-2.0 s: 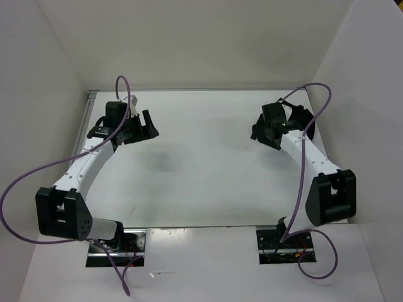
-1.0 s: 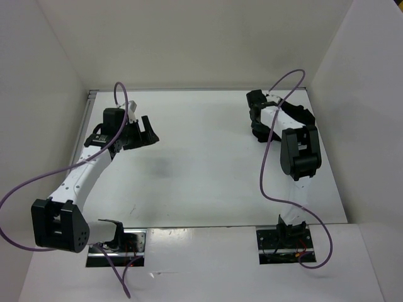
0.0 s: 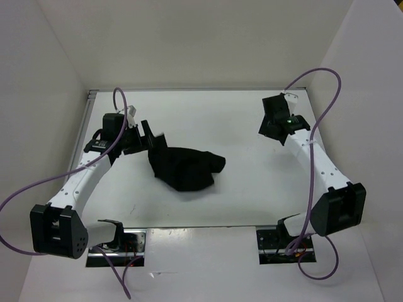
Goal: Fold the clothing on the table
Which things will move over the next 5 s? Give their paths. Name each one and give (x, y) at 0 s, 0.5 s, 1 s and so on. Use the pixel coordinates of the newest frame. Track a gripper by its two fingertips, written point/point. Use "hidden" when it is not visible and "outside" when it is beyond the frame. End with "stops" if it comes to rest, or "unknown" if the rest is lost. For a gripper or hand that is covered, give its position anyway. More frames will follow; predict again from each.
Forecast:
black garment: (184, 166) (184, 176) (184, 176) (184, 176) (184, 176) (188, 166) (197, 143) (222, 120) (229, 98) (215, 149) (215, 149)
robot's left gripper: (142, 147)/(158, 143) (155, 150)/(155, 150) (163, 163)/(174, 161) (162, 162)/(173, 160) (162, 162)/(173, 160) (162, 162)/(173, 160) (159, 155)/(171, 153) (156, 148)/(169, 145) (154, 149)/(167, 146) (158, 156)/(170, 154) (165, 162)/(177, 160)
robot's right gripper: (267, 130)/(277, 134) (242, 140)/(248, 141) (209, 169)/(215, 168) (210, 182)/(216, 181) (206, 187)/(212, 186) (205, 187)/(205, 187) (199, 123)/(199, 123) (241, 73)/(241, 73) (210, 114)/(210, 114) (215, 161)/(222, 160) (205, 144)/(213, 142)

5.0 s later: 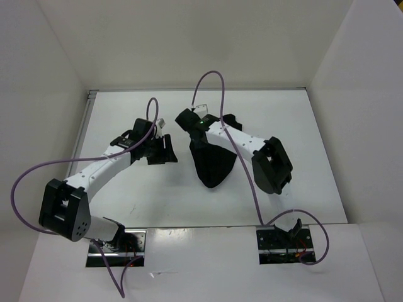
black garment: (215, 149) (213, 150) (209, 150) (217, 159) (214, 153) (209, 146) (207, 142) (207, 142) (207, 142) (201, 138) (196, 135)
robot's left gripper: (165, 162)/(177, 160) (163, 164)/(175, 162) (161, 163)/(173, 162) (166, 165)/(177, 163) (189, 160)/(189, 160) (190, 168)/(190, 168) (176, 146)/(176, 146) (174, 151)/(174, 151) (175, 152)/(175, 152) (174, 151)/(174, 151) (164, 150)/(165, 149)
robot's right gripper: (205, 144)/(213, 142) (206, 127)/(206, 127) (229, 131)/(229, 131) (235, 165)/(243, 166) (227, 166)/(227, 166) (223, 166)/(223, 166) (220, 143)/(227, 145) (232, 153)/(239, 155) (234, 162)/(240, 164) (230, 159)/(230, 159) (221, 141)/(221, 141)

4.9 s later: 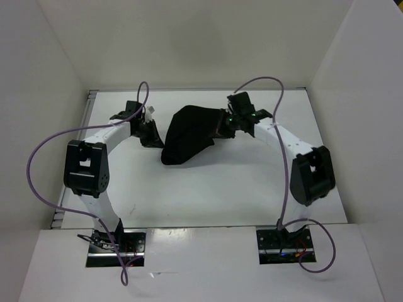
black garment: (191, 132) (214, 147) (214, 148) (213, 148) (213, 148) (213, 148) (215, 148) (215, 134) (210, 99) (213, 106) (207, 156)
robot's left gripper: (164, 146)/(164, 146) (165, 166)/(176, 162) (186, 175)/(190, 174) (191, 184)/(192, 183) (182, 175)/(193, 173) (174, 181)/(183, 178) (189, 180)/(189, 180) (183, 139)/(183, 139) (179, 77)/(179, 77) (176, 103)/(176, 103) (165, 168)/(165, 168)
robot's right gripper: (212, 137)/(212, 137) (243, 162)/(243, 162) (240, 166)/(240, 166) (241, 167)/(241, 167) (242, 166)/(242, 166) (243, 167)/(243, 167) (243, 169)/(243, 169) (243, 146)/(243, 146) (240, 86)/(240, 86) (250, 100)/(250, 100) (241, 177)/(241, 177)

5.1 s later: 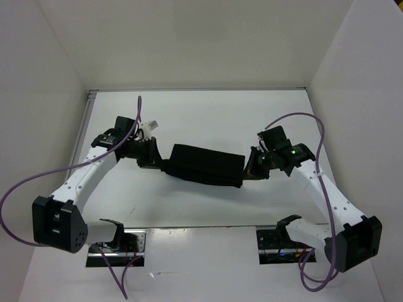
black garment: (205, 165) (206, 166) (208, 166) (208, 165) (207, 163) (206, 162) (206, 162) (205, 161) (198, 157) (196, 156) (194, 155)
robot's left gripper: (166, 167)/(166, 167) (172, 161)/(172, 161) (176, 145)/(182, 143) (173, 127)/(174, 126) (180, 162)/(180, 162) (181, 164)/(181, 164) (183, 157)/(183, 157) (189, 145)/(189, 145) (180, 142)/(180, 142) (177, 142)/(177, 142) (173, 144)/(173, 144)
robot's right gripper: (241, 178)/(241, 178) (237, 177)/(237, 177) (240, 158)/(243, 160) (239, 135)/(239, 135) (214, 172)/(214, 172) (213, 145)/(213, 145) (218, 141)/(225, 142) (228, 162)/(238, 164) (231, 169)/(241, 172) (226, 167)/(235, 169) (228, 161)/(231, 162)

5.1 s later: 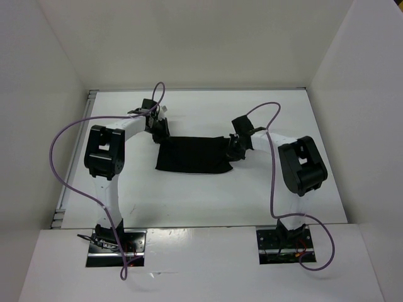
black garment: (194, 155) (196, 156) (204, 156) (207, 155) (207, 154) (207, 154) (201, 154) (198, 155) (196, 155) (193, 156) (191, 157)
robot's left gripper: (173, 144)/(173, 144) (172, 146)/(172, 146) (191, 134)/(191, 134) (202, 145)/(202, 145) (204, 170)/(204, 170) (211, 173)/(211, 173) (212, 171)/(212, 171) (172, 135)/(176, 134) (163, 161)/(163, 161) (171, 165)/(171, 165) (172, 165)/(172, 165)
robot's right gripper: (226, 160)/(226, 160) (230, 160)/(230, 160) (238, 151)/(238, 151) (238, 150)/(238, 150) (237, 146)/(237, 146) (236, 147)/(236, 147) (221, 141)/(221, 141) (221, 141)/(221, 141) (217, 143)/(217, 143) (199, 146)/(199, 146) (184, 153)/(184, 153)

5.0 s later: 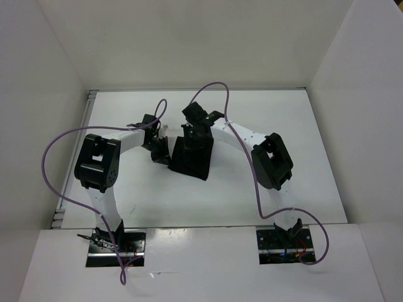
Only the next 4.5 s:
black garment: (191, 157) (188, 157) (186, 156) (186, 156) (186, 156) (185, 156) (182, 157) stops
robot's left gripper: (173, 165)/(173, 165) (173, 165)/(173, 165) (165, 161)/(165, 161) (182, 135)/(182, 135) (184, 166)/(184, 166) (173, 167)/(173, 167) (167, 169)/(167, 169) (167, 170)/(167, 170) (157, 128)/(167, 127) (152, 143)/(163, 140)
robot's right gripper: (184, 153)/(184, 153) (174, 156)/(174, 156) (166, 151)/(173, 151) (197, 128)/(197, 128) (201, 138)/(201, 138) (199, 143)/(199, 143) (195, 148)/(197, 148) (193, 152)/(194, 152) (211, 113)/(219, 114) (223, 146)/(233, 148)

